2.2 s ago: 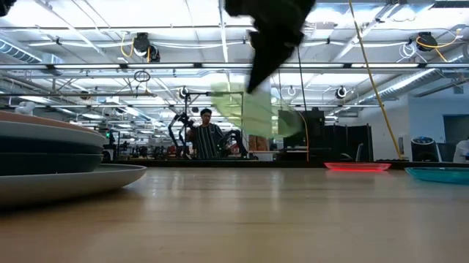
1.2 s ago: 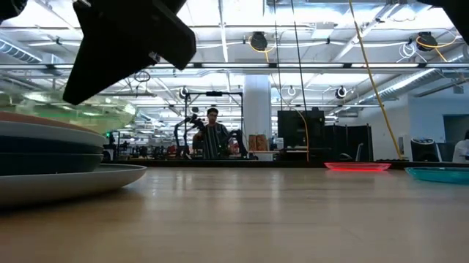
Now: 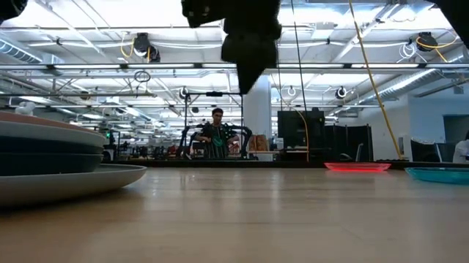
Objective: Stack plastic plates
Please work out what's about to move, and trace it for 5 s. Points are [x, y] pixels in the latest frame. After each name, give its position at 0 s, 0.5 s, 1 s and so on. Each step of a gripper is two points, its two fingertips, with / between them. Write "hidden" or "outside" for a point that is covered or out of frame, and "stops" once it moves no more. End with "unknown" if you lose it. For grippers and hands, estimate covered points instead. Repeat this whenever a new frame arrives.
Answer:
translucent teal plastic plate: [445, 175] [445, 175] [445, 175] [445, 175] [443, 173] [416, 163] [301, 123] [181, 80] [88, 97] [51, 106] [50, 110]
robot's left gripper: outside outside outside outside outside [118, 3]/[118, 5] [117, 7]/[118, 8] [99, 4]/[98, 3] [94, 1]/outside stops
robot's right gripper: [245, 93]/[246, 87] [339, 103]/[340, 102] [413, 129]/[417, 133] [435, 153]/[444, 151] [429, 179]/[438, 174] [415, 179]/[415, 178] [296, 109]/[296, 109] [209, 83]/[209, 83] [135, 106]/[135, 106] [112, 111]/[109, 108] [93, 94]/[84, 80]

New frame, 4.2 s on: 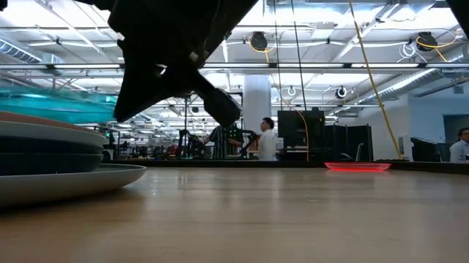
translucent teal plastic plate: [51, 104] [50, 108] [49, 111] [48, 114] hidden hidden hidden hidden hidden hidden hidden
translucent pink plastic plate: [358, 167] [358, 167] [358, 167] [358, 167] [358, 167] [358, 167] [358, 167] [358, 167] [358, 167] [296, 141] [192, 100]
robot's right gripper: [118, 115]/[118, 115] [101, 101]/[96, 95] [93, 95]/[84, 78] [100, 103]/[98, 88] [109, 105]/[108, 93] [223, 107]/[226, 104] [303, 151]/[310, 146] [323, 162]/[331, 156] [329, 174]/[336, 169] [324, 160]/[325, 160] [242, 113]/[242, 113]

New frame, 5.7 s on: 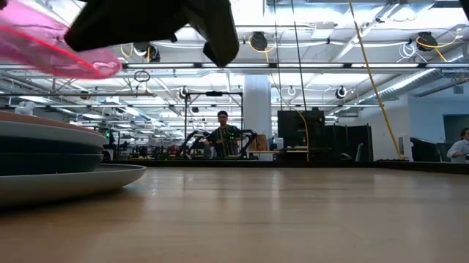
translucent pink plastic plate: [45, 41] [38, 102] [35, 113] [35, 113] [34, 113] hidden hidden hidden hidden hidden hidden
robot's left gripper: [95, 0]/outside [95, 0]/outside [95, 1]/outside [95, 3]/[95, 1] [95, 3]/[95, 1] [90, 5]/[89, 3] outside [162, 16]/[158, 14] [109, 3]/outside outside [98, 35]/[94, 32]
robot's right gripper: [71, 37]/[70, 36] [67, 38]/[63, 28] [92, 52]/[93, 44] [92, 88]/[92, 86] [80, 115]/[80, 114] [107, 88]/[107, 88] [225, 50]/[225, 50] [300, 45]/[300, 45] [342, 38]/[342, 38] [351, 44]/[351, 44] [356, 51]/[356, 51]

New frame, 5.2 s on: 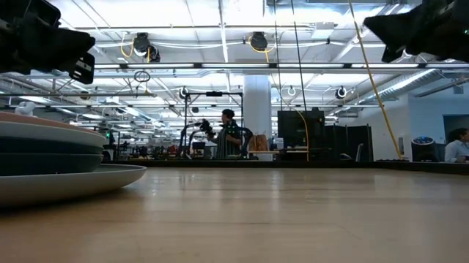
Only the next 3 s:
robot's left gripper: [92, 41]/[87, 38] [90, 52]/[84, 48] [97, 56]/[93, 53] stops
robot's right gripper: [363, 29]/[363, 29] [369, 36]/[369, 36] [368, 55]/[368, 55] stops

